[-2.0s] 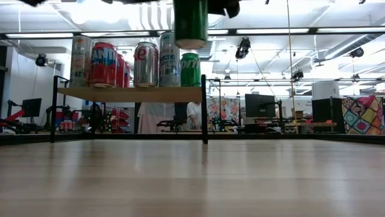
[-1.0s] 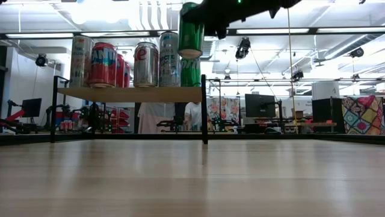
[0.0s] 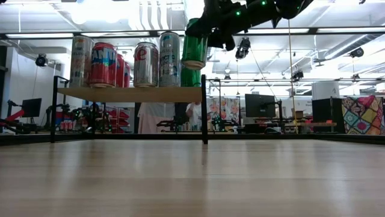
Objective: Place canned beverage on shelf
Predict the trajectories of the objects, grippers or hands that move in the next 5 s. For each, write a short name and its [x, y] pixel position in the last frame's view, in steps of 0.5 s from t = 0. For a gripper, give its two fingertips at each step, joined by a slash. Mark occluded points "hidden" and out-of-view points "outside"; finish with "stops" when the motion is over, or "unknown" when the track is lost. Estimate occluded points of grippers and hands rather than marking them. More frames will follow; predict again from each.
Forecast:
green Sprite can: [196, 44] [194, 49] [192, 53] [190, 57] [191, 59] [192, 62] stops
robot's right gripper: [186, 33]/[194, 42] [183, 38]/[192, 46] [180, 42]/[189, 49] [179, 47]/[188, 53] [180, 50]/[189, 56] [182, 55]/[193, 60] stops

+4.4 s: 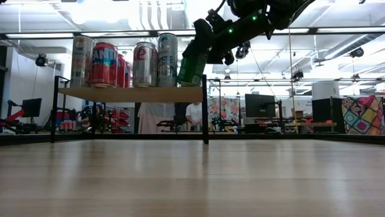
robot's right gripper: [183, 55]/[194, 61] [183, 54]/[194, 61] [182, 53]/[194, 61] [184, 46]/[196, 55] [188, 33]/[202, 41] [187, 24]/[192, 28] [191, 32]/[191, 32] [190, 43]/[190, 43] [193, 44]/[193, 44] [189, 35]/[189, 35] [184, 36]/[184, 36]

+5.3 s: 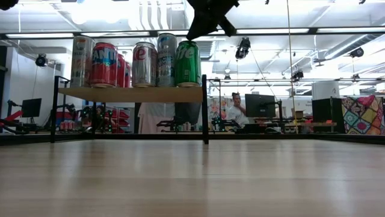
robot's right gripper: [188, 40]/[188, 40] [189, 40]/[189, 40] [186, 33]/[186, 33] [178, 36]/[178, 36] [181, 40]/[181, 40] [183, 41]/[183, 41] [185, 40]/[185, 40] [180, 24]/[180, 24] [185, 41]/[185, 41] [191, 46]/[191, 46] [180, 15]/[180, 15]

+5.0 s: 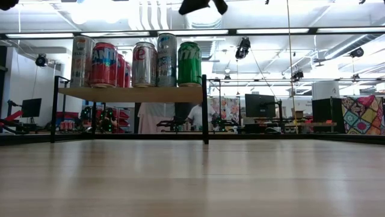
robot's right gripper: [180, 15]/[180, 15] [166, 23]/[166, 23] [161, 33]/[161, 33] [164, 36]/[164, 36] [162, 34]/[162, 34] [164, 20]/[164, 20] [173, 30]/[173, 30] [169, 38]/[169, 38] stops

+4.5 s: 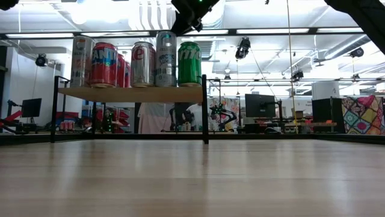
robot's left gripper: outside outside outside outside [114, 1]/outside outside outside outside outside outside outside
robot's right gripper: [168, 37]/[168, 37] [168, 37]/[169, 37] [171, 22]/[171, 22] [179, 3]/[179, 3] outside outside outside outside outside outside outside

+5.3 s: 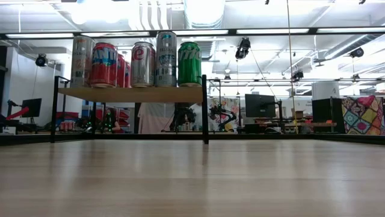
silver and blue Celsius can: hidden hidden [59, 16] [118, 33] [137, 33] [155, 24] [153, 28] [170, 49] [177, 34] [175, 22] [174, 18]
robot's left gripper: outside outside outside [114, 7]/outside [127, 6]/outside outside outside outside outside outside [167, 1]/outside
robot's right gripper: outside outside [204, 17]/[204, 17] [180, 19]/[179, 26] [155, 14]/[160, 33] [147, 16]/[153, 34] [150, 26]/[154, 37] [167, 51]/[171, 59] [171, 32]/[174, 44] [169, 8]/[172, 22] [168, 9]/[171, 23]

